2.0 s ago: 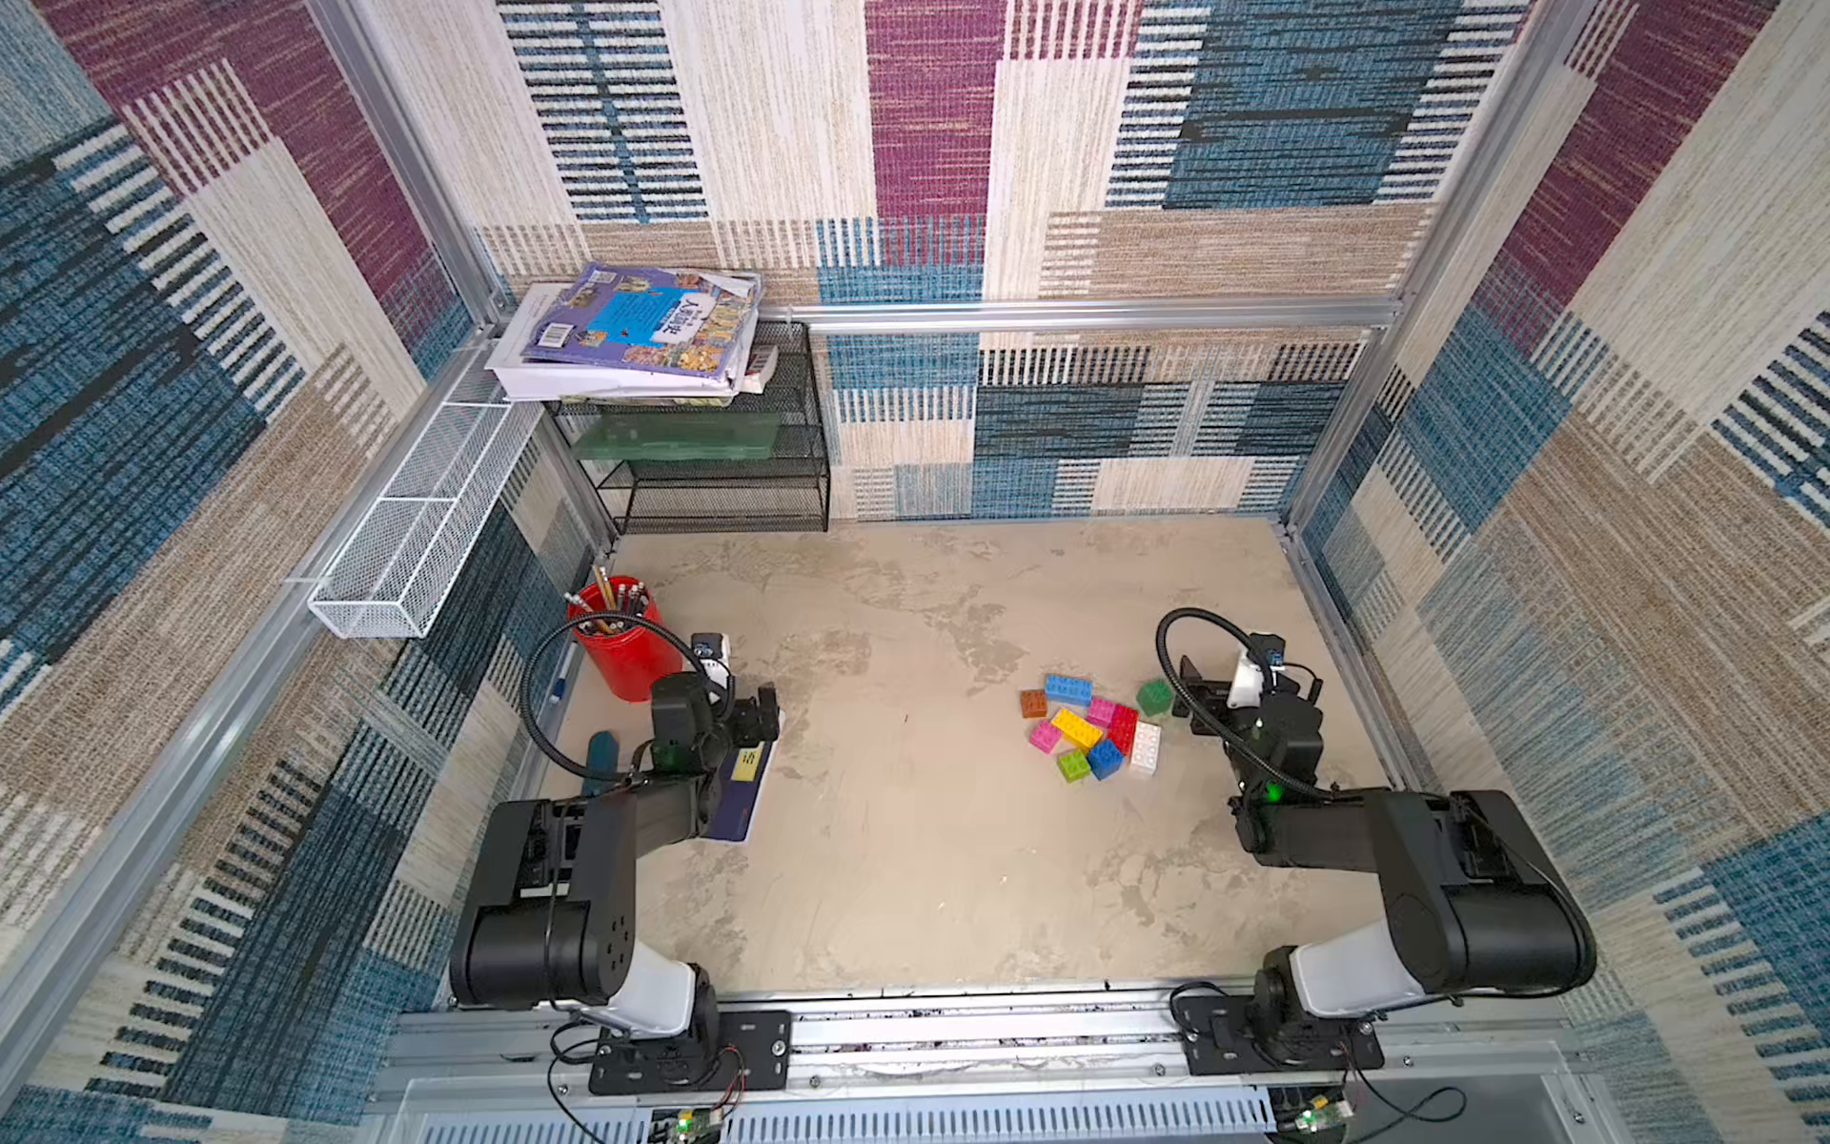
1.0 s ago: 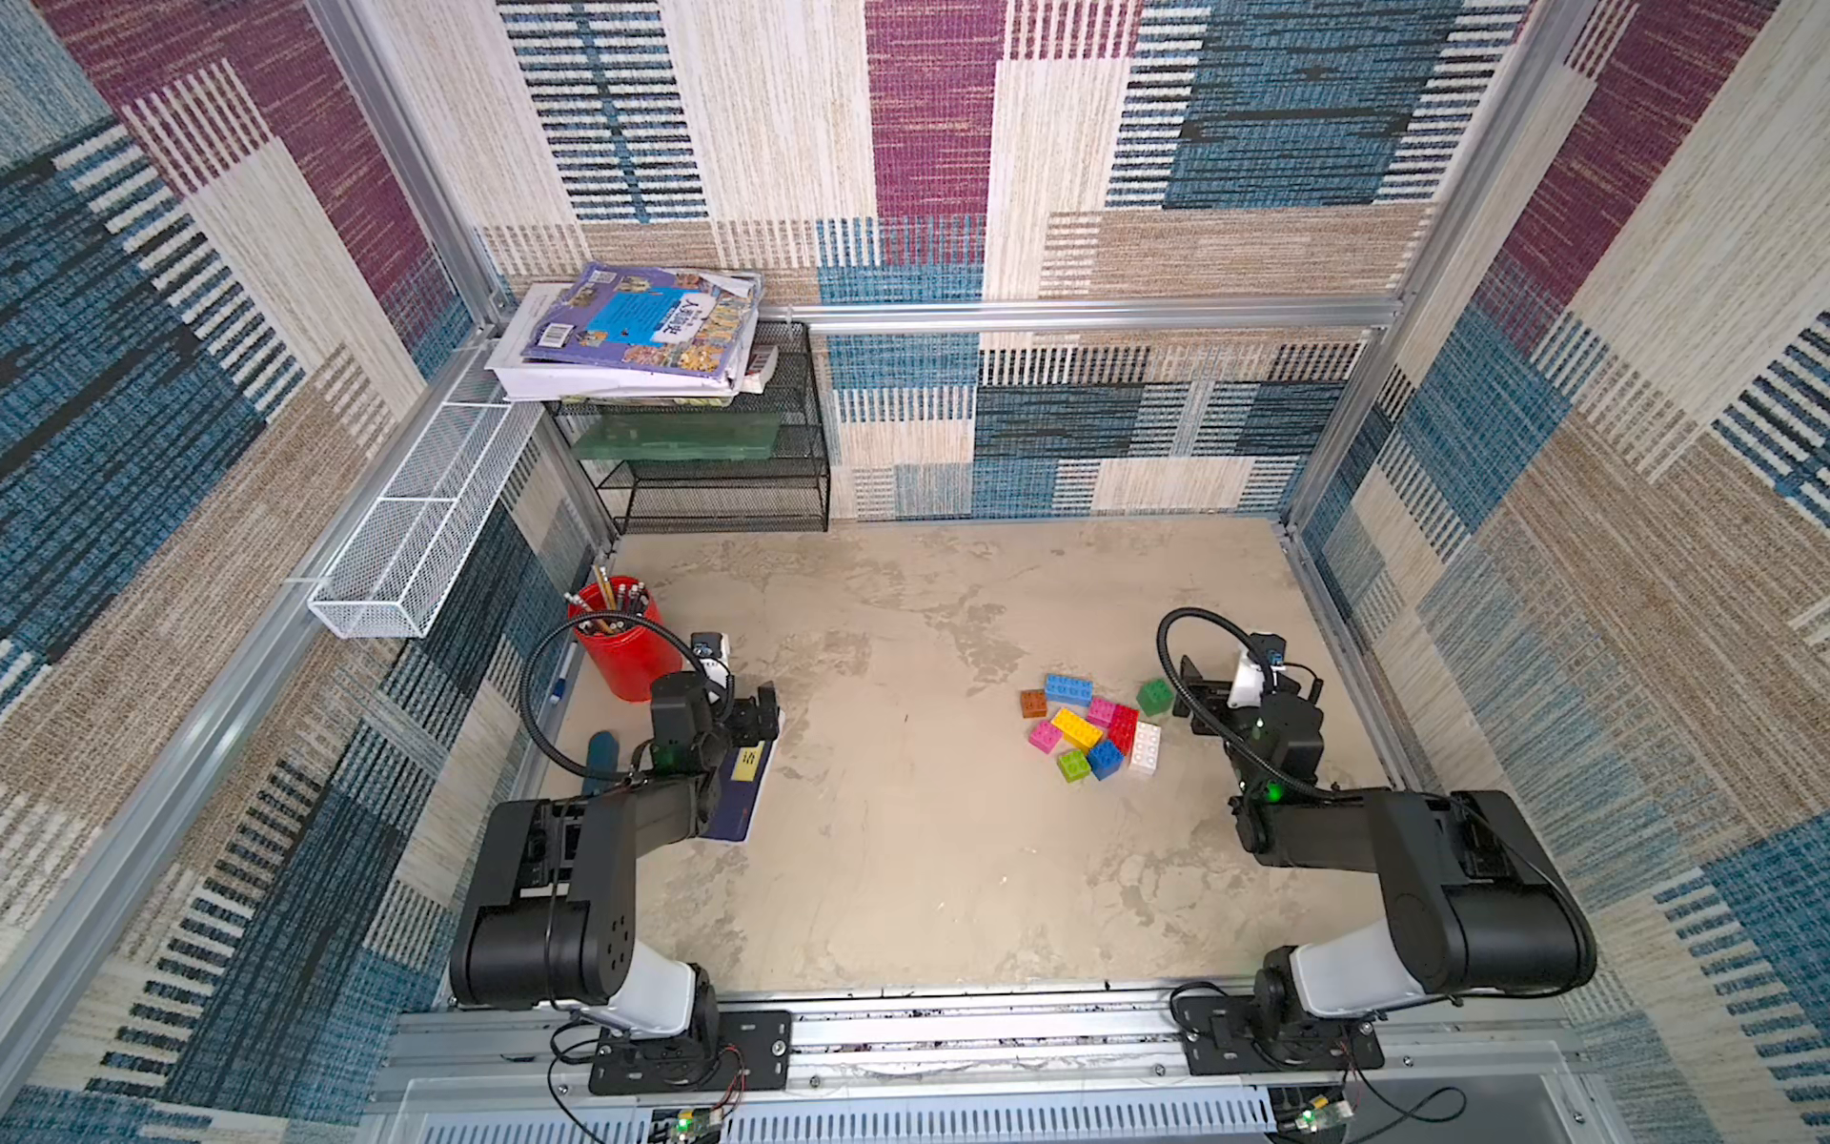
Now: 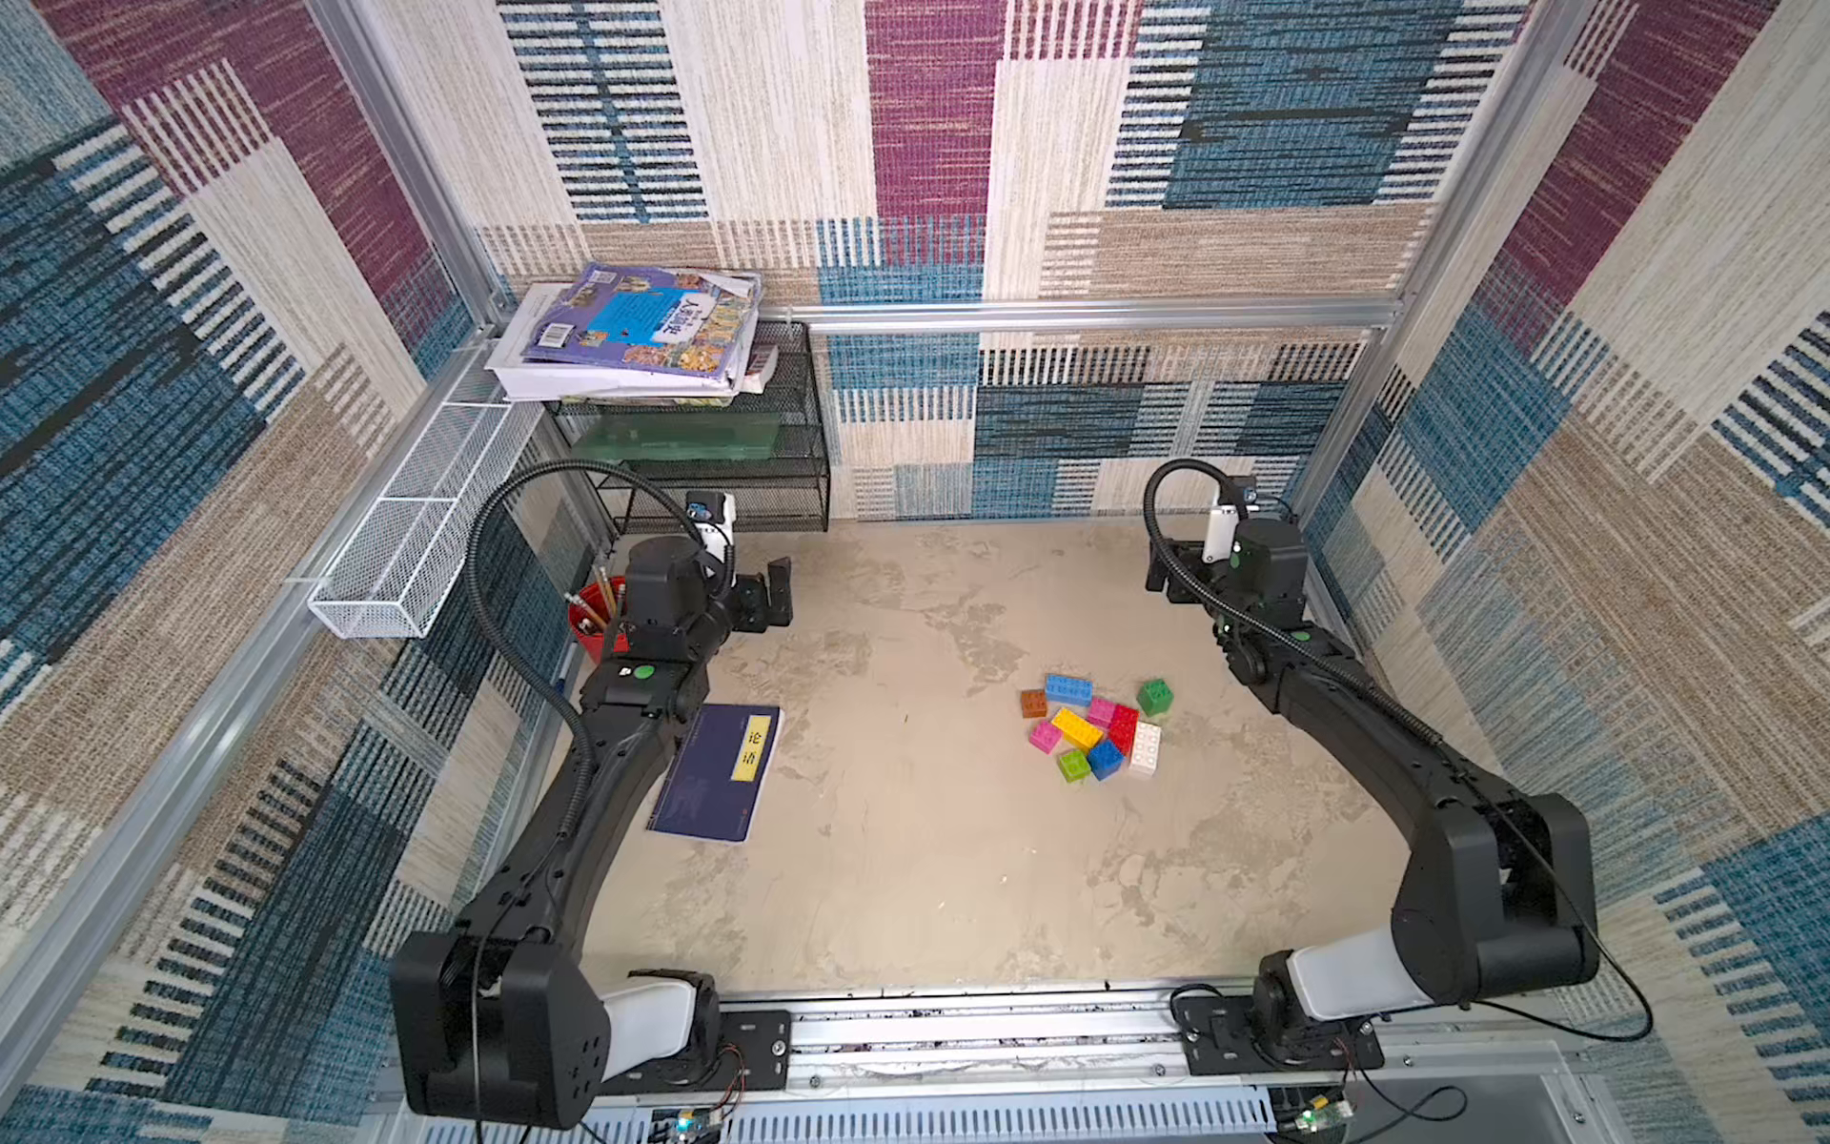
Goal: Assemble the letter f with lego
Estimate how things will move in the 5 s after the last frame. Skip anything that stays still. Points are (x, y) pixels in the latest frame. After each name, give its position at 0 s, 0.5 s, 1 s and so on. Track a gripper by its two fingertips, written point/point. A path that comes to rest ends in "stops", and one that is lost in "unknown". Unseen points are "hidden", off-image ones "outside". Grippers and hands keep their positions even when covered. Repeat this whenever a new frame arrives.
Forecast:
robot's left gripper: (710, 559)/(789, 564) (823, 639)/(897, 660) (881, 742)/(947, 778) (869, 779)/(936, 811) (871, 785)/(938, 818) (871, 786)/(938, 818) (871, 787)/(938, 820) (870, 786)/(937, 819) (862, 779)/(931, 811) (853, 785)/(922, 816) (840, 799)/(910, 830)
robot's right gripper: (1155, 538)/(1229, 540) (1108, 624)/(1171, 621) (1096, 704)/(1142, 701) (1088, 731)/(1133, 727) (1081, 746)/(1125, 742) (1086, 756)/(1125, 751) (1090, 757)/(1119, 754) (1092, 748)/(1117, 745) (1057, 729)/(1081, 723) (976, 748)/(996, 735) (952, 757)/(970, 742)

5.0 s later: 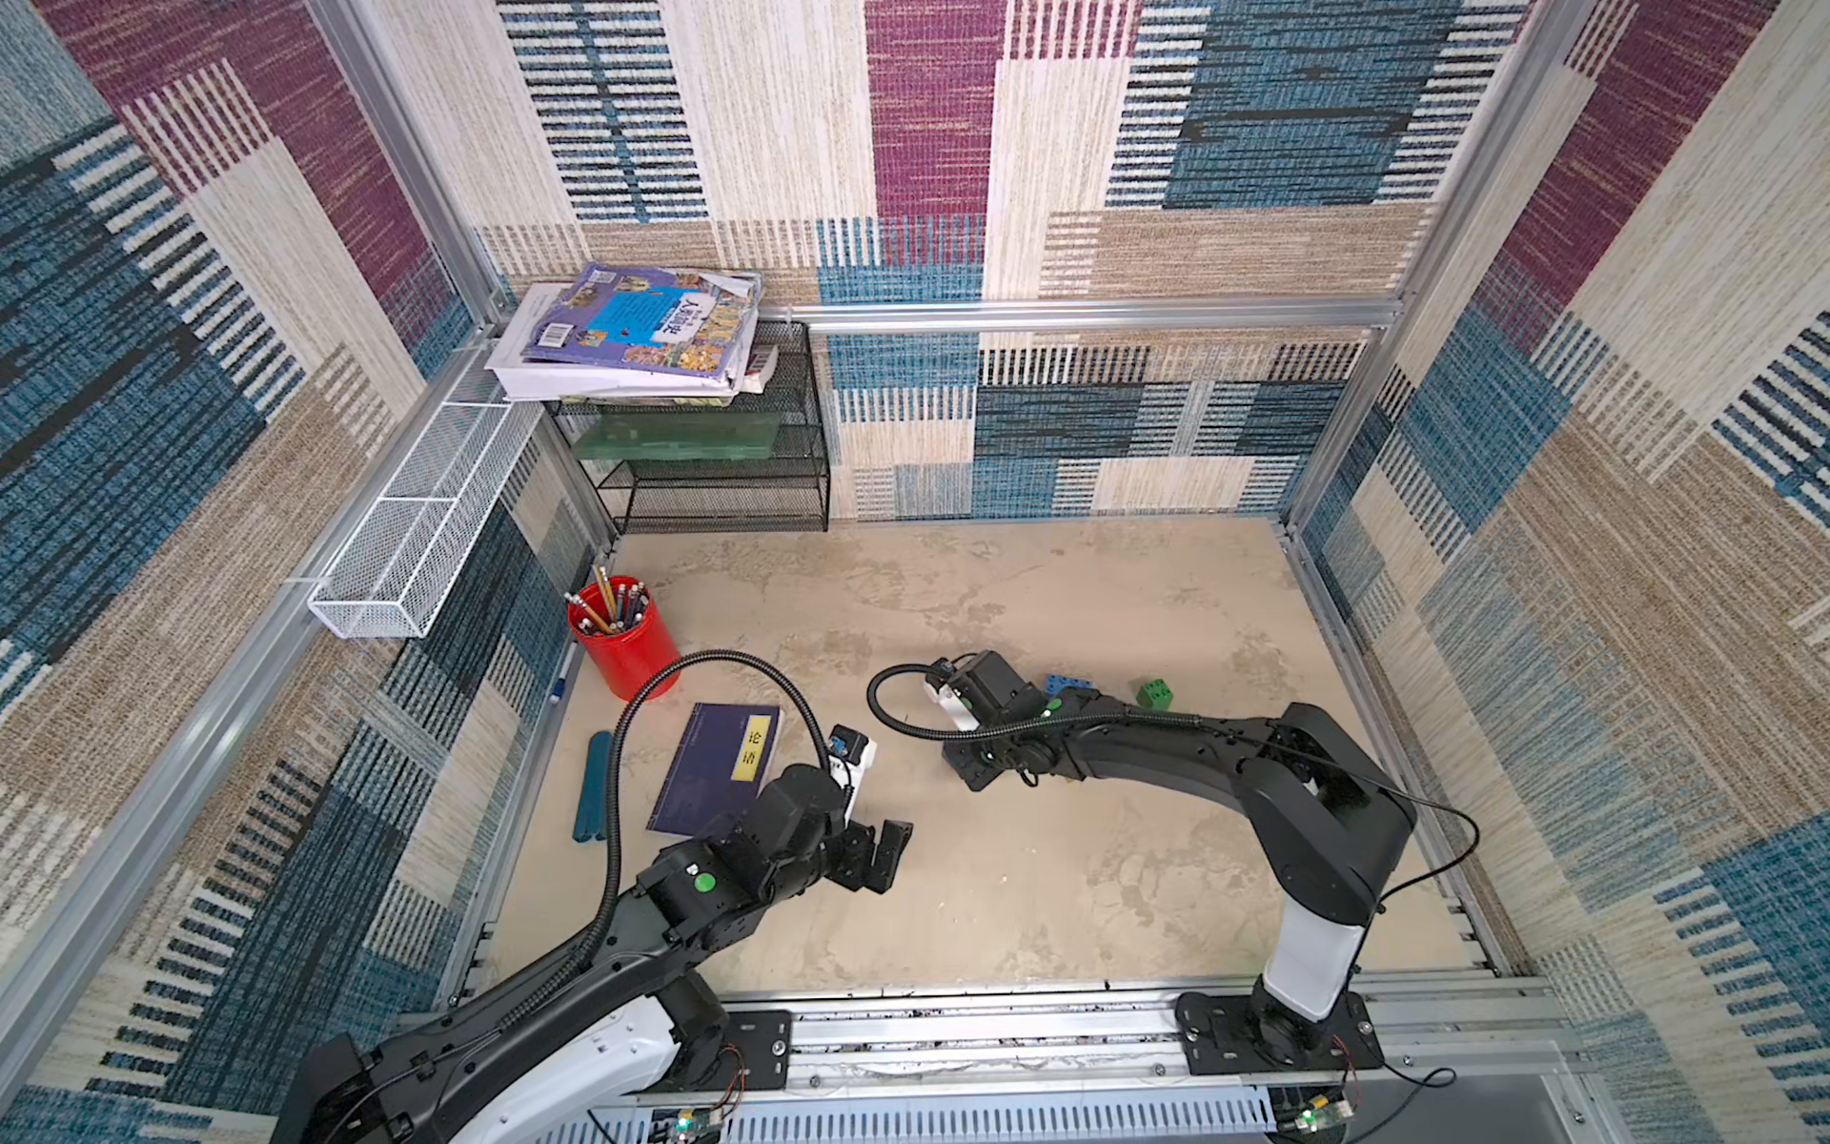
robot's right gripper: (952, 757)/(970, 742) (944, 766)/(973, 742) (940, 743)/(977, 714) (1020, 705)/(1064, 687) (1059, 717)/(1096, 707) (1063, 725)/(1098, 715) (1060, 726)/(1090, 716) (1060, 724)/(1086, 716) (1062, 721)/(1084, 714) (1043, 693)/(1065, 686) (980, 712)/(1000, 699)

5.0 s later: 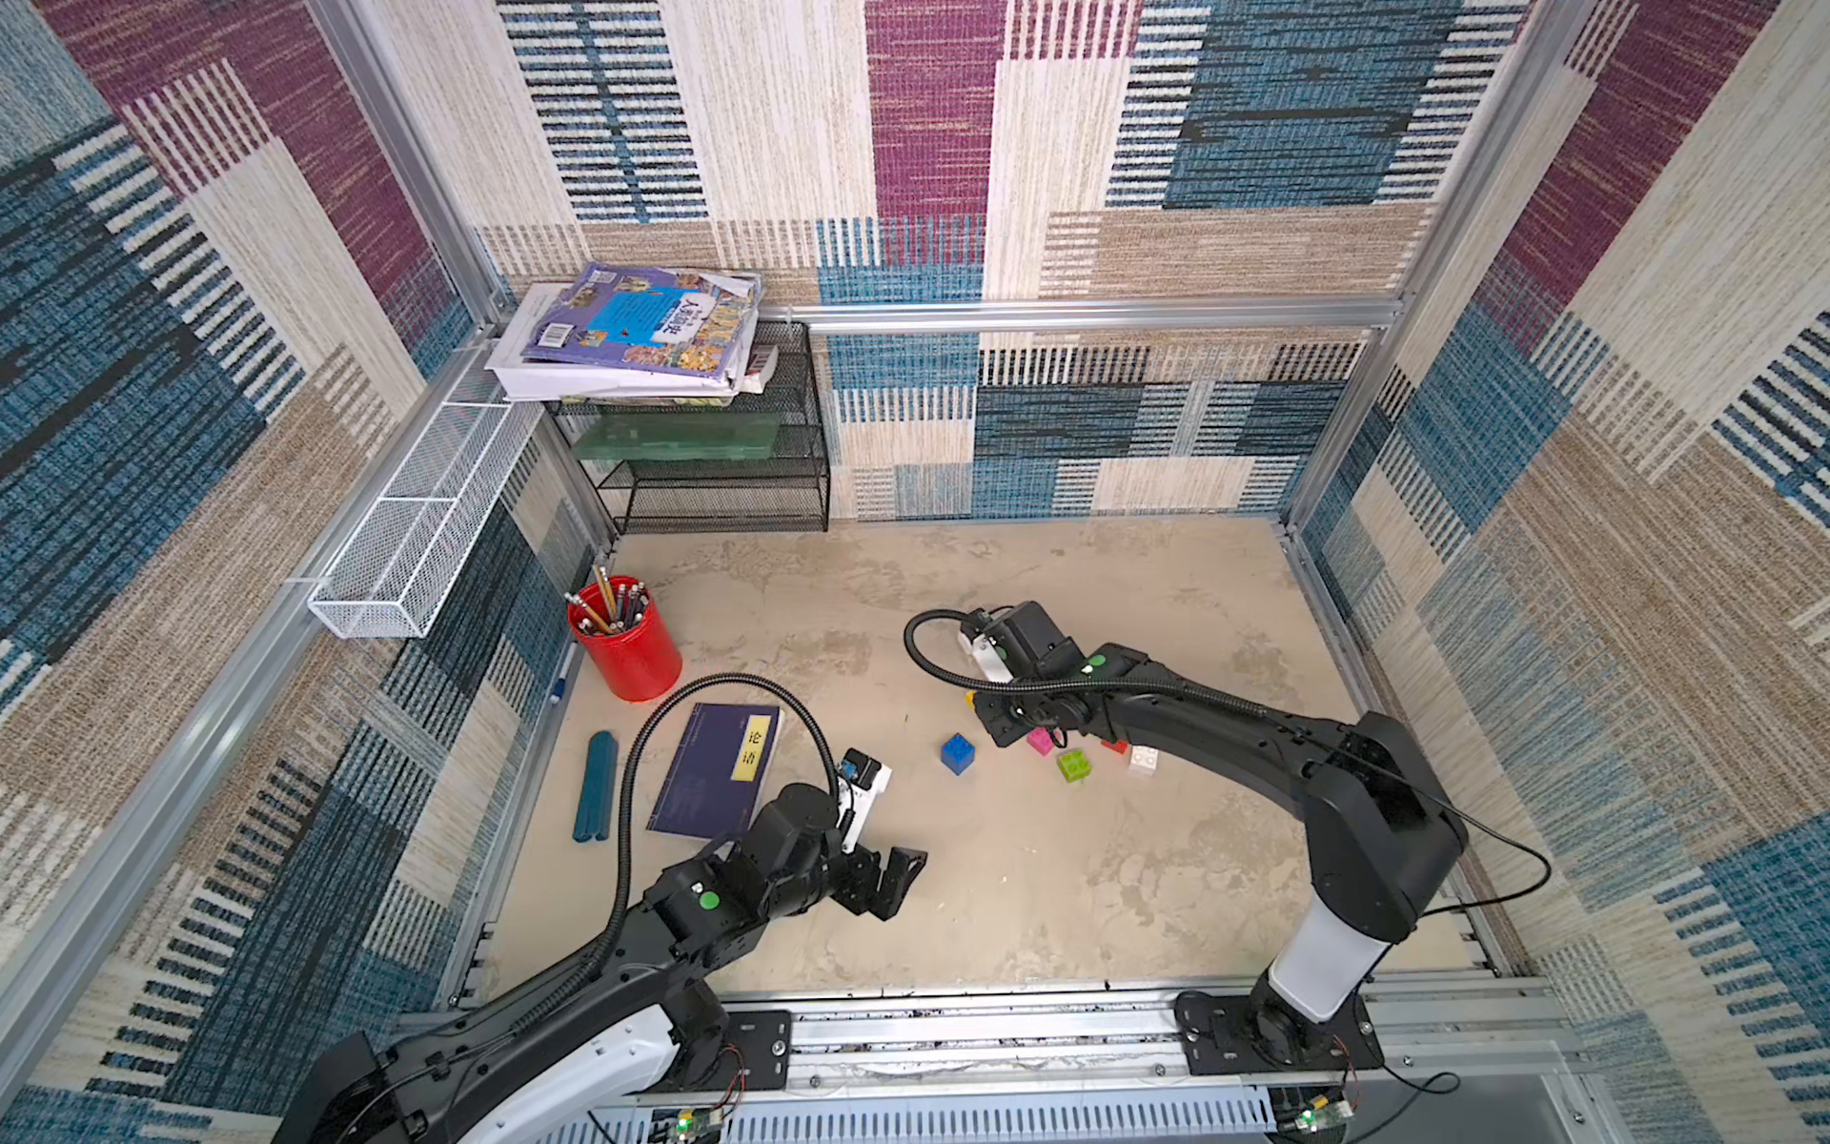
long yellow lego brick: (987, 706) (961, 729) (957, 736) (955, 738) (955, 738) hidden (955, 738) (964, 724) stops
robot's left gripper: (863, 821)/(925, 859) (835, 815)/(900, 850) (822, 808)/(889, 840) (821, 808)/(888, 840) (820, 808)/(888, 840) (820, 808)/(888, 840) (820, 809)/(888, 840) (836, 776)/(907, 804) (880, 740)/(951, 772) (929, 743)/(965, 775) (942, 745)/(968, 769)
robot's right gripper: (980, 712)/(1000, 699) (949, 735)/(968, 720) (945, 745)/(963, 729) (945, 746)/(963, 730) (947, 747)/(965, 731) (940, 745)/(957, 729) (941, 744)/(959, 727) (956, 728)/(975, 713) (964, 699)/(984, 686) (953, 708)/(970, 695) (946, 718)/(962, 706)

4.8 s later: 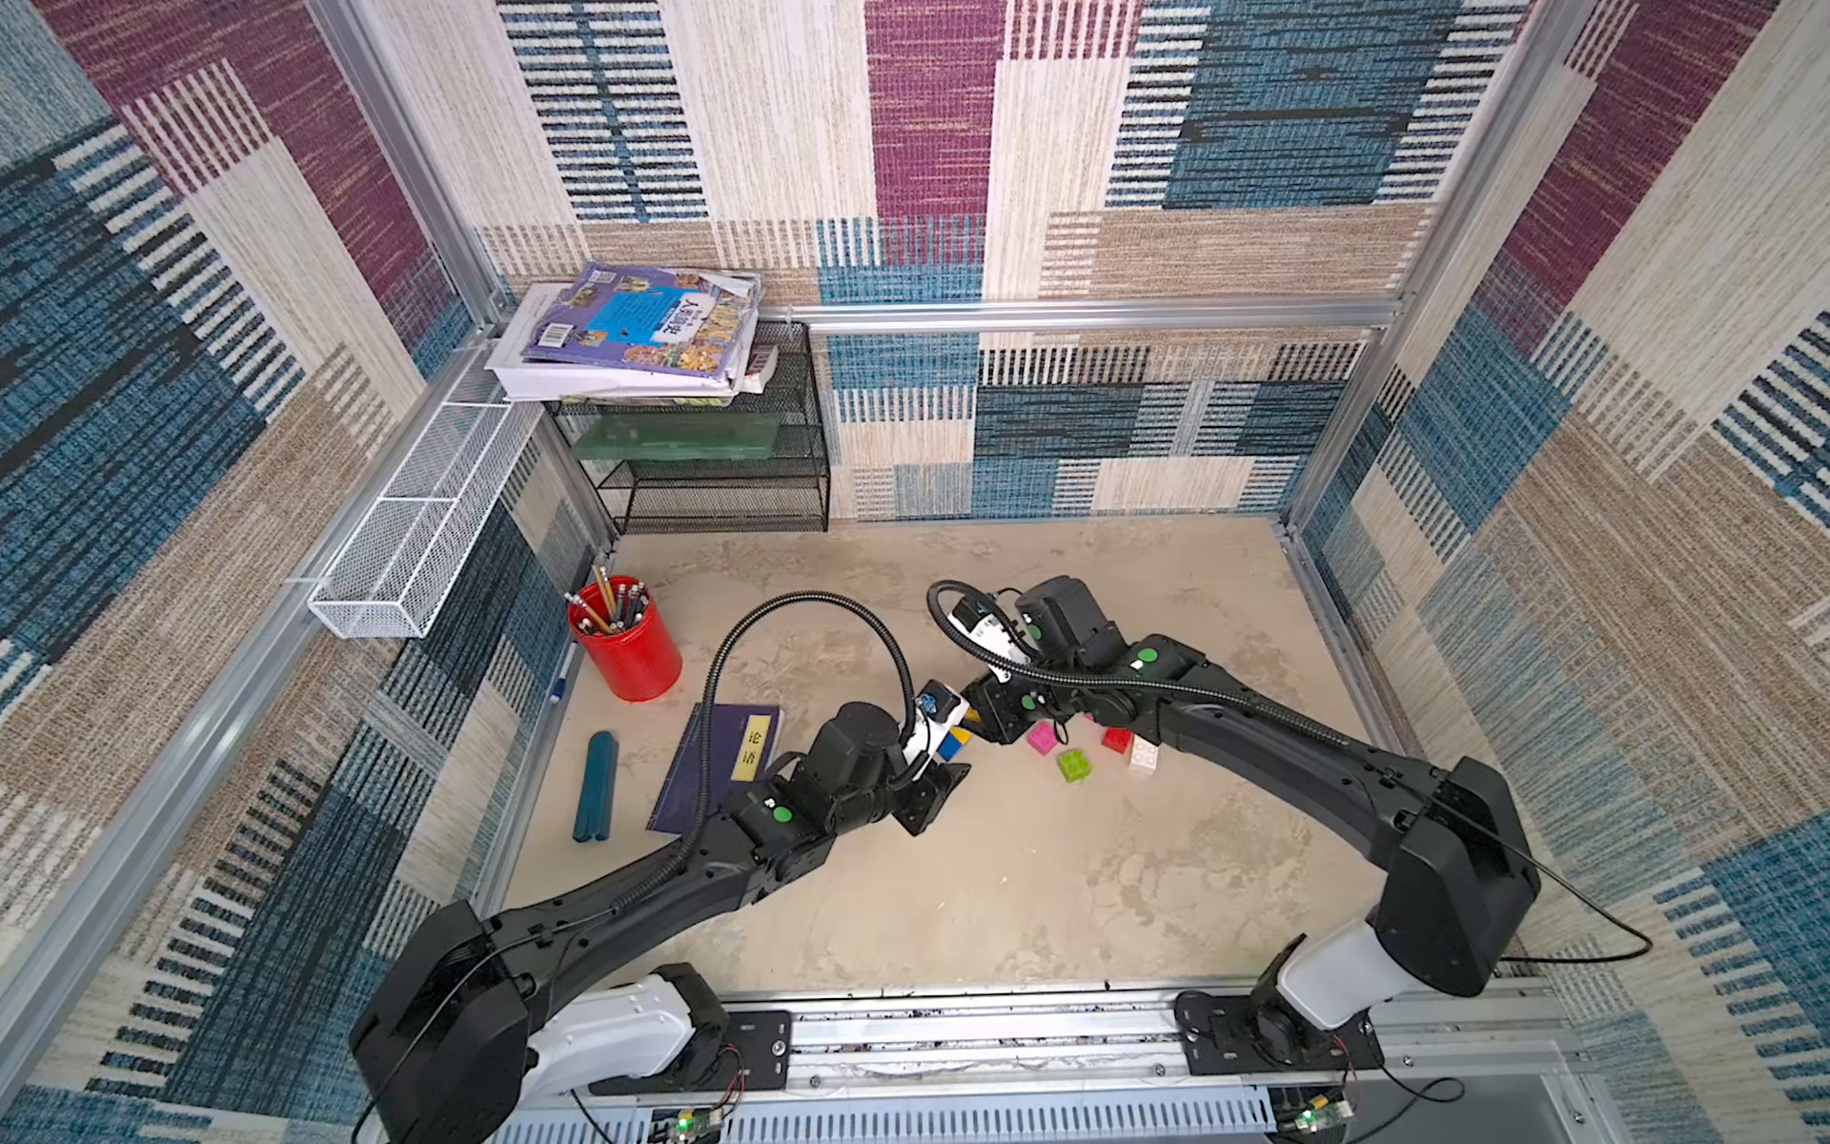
long yellow lego brick: (972, 729) (968, 737) (966, 741) (966, 741) (985, 731) (1008, 752) (1019, 769) stops
robot's left gripper: (941, 744)/(969, 770) (932, 739)/(966, 771) (935, 738)/(962, 763) (938, 743)/(957, 761) (931, 757)/(949, 775) (937, 765)/(956, 781) (958, 760)/(976, 775) stops
robot's right gripper: (944, 716)/(960, 704) (944, 720)/(960, 707) (936, 731)/(950, 719) (940, 726)/(954, 714) (976, 723)/(994, 713) (1000, 760)/(1020, 751) (1007, 769)/(1031, 760) (996, 751)/(1033, 738) (980, 758)/(1012, 742) (972, 768)/(1001, 752) (968, 762)/(993, 748)

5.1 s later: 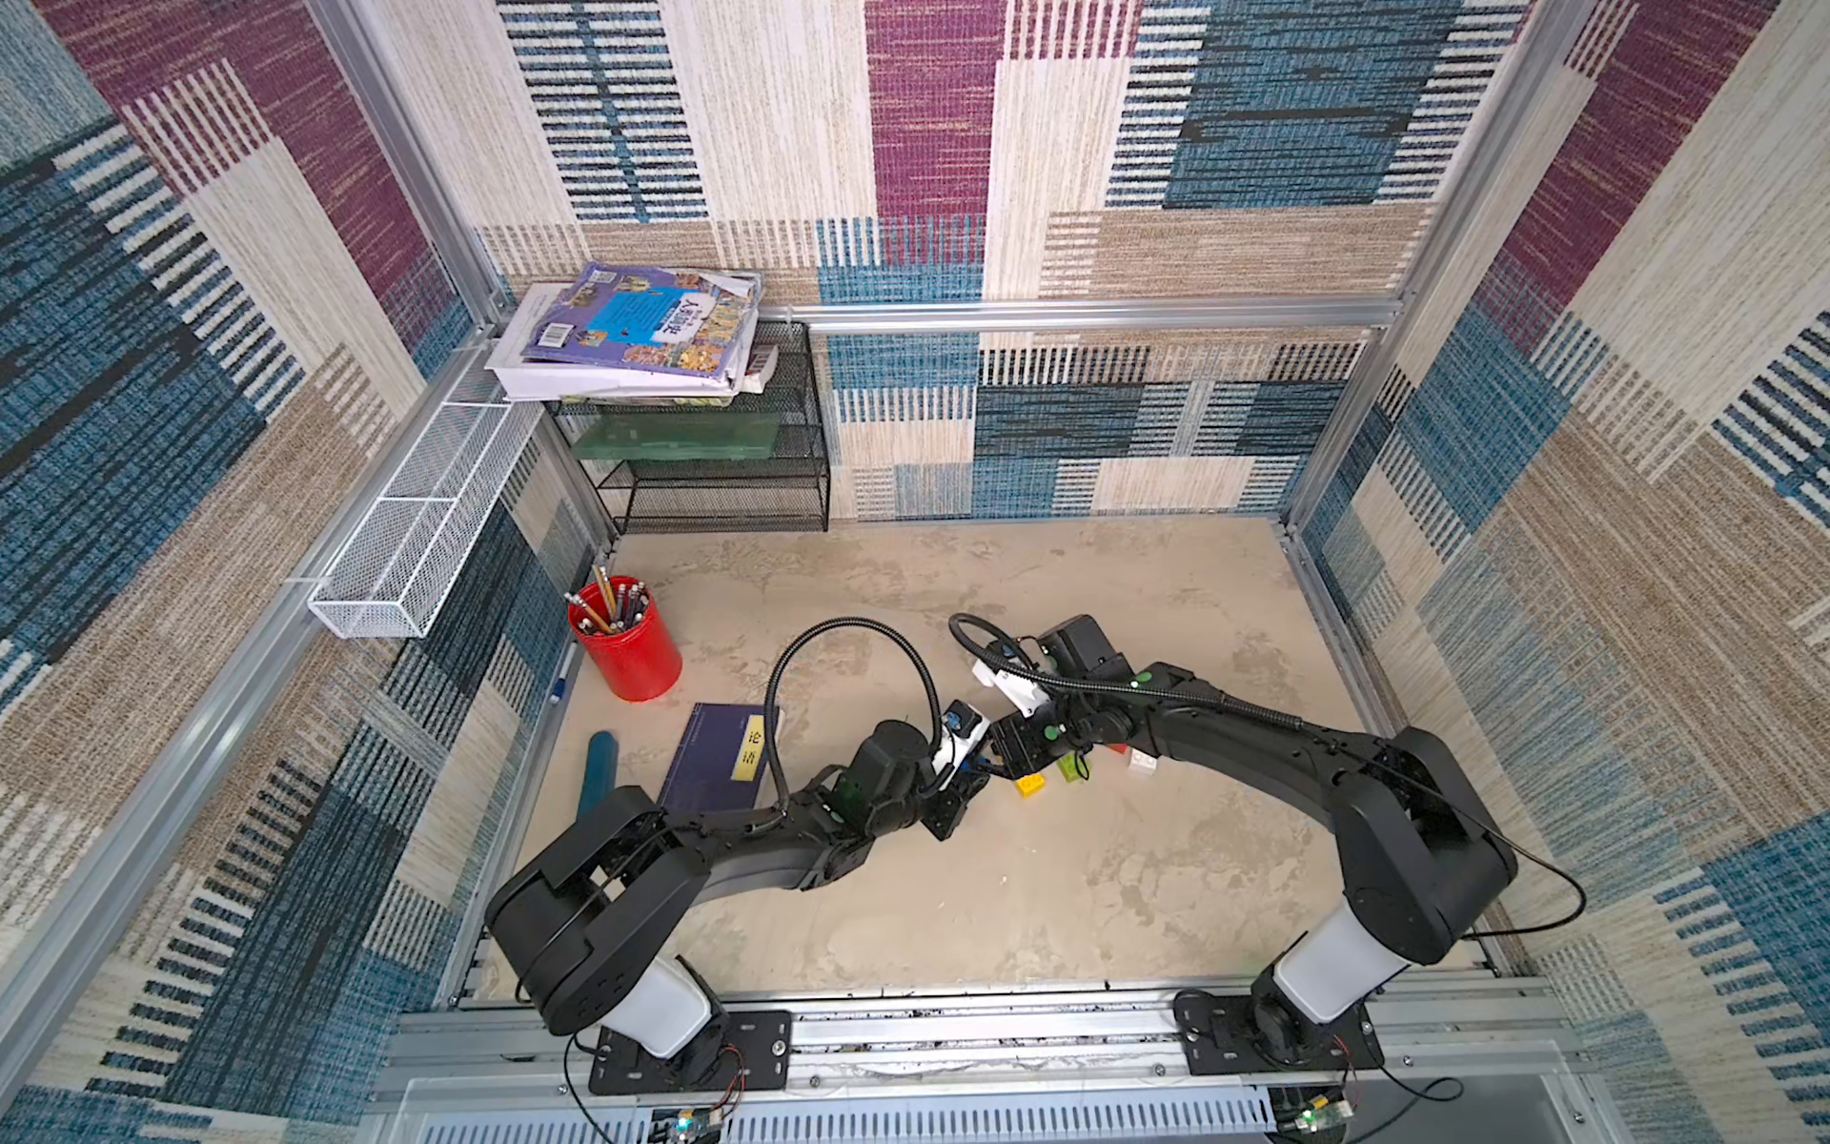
robot's left gripper: (971, 764)/(988, 781) (969, 770)/(986, 786) (970, 770)/(987, 787) (966, 770)/(983, 787) (965, 766)/(982, 784) (961, 748)/(986, 772) (939, 751)/(967, 774) (894, 749)/(929, 770) (863, 765)/(914, 789) (867, 756)/(918, 773) (853, 798)/(922, 829)
robot's right gripper: (967, 763)/(991, 750) (964, 770)/(987, 758) (959, 772)/(979, 761) (954, 775)/(971, 765) (957, 773)/(971, 765) (963, 754)/(978, 746) (960, 737)/(976, 730) (942, 750)/(960, 740) (936, 762)/(956, 748) (931, 761)/(961, 738) (968, 746)/(1002, 726)

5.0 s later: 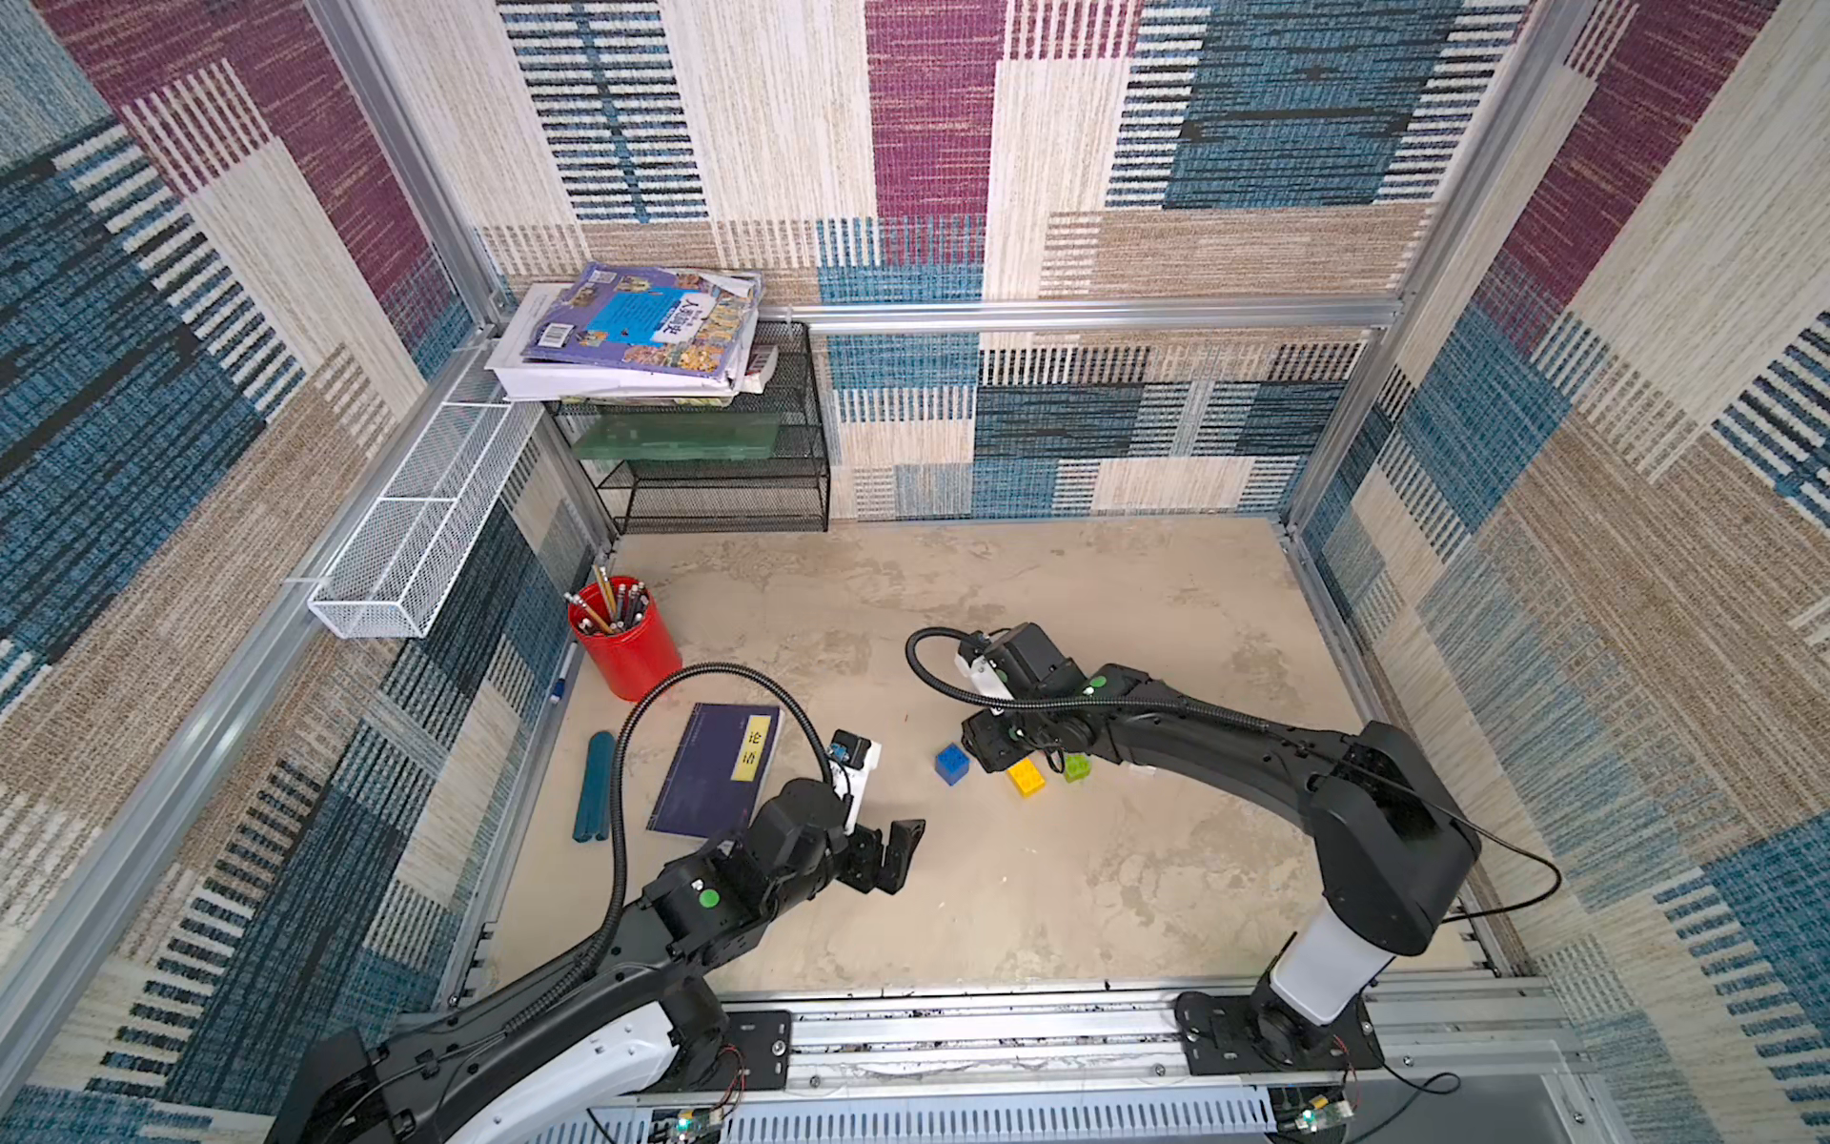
long yellow lego brick: (1021, 772) (1021, 772) hidden hidden hidden hidden hidden hidden hidden hidden (949, 746)
robot's right gripper: (964, 745)/(998, 724) (993, 759)/(1027, 742) (998, 768)/(1028, 754) (1004, 769)/(1026, 758) (978, 730)/(999, 718) (949, 734)/(970, 720) (939, 752)/(959, 738) stops

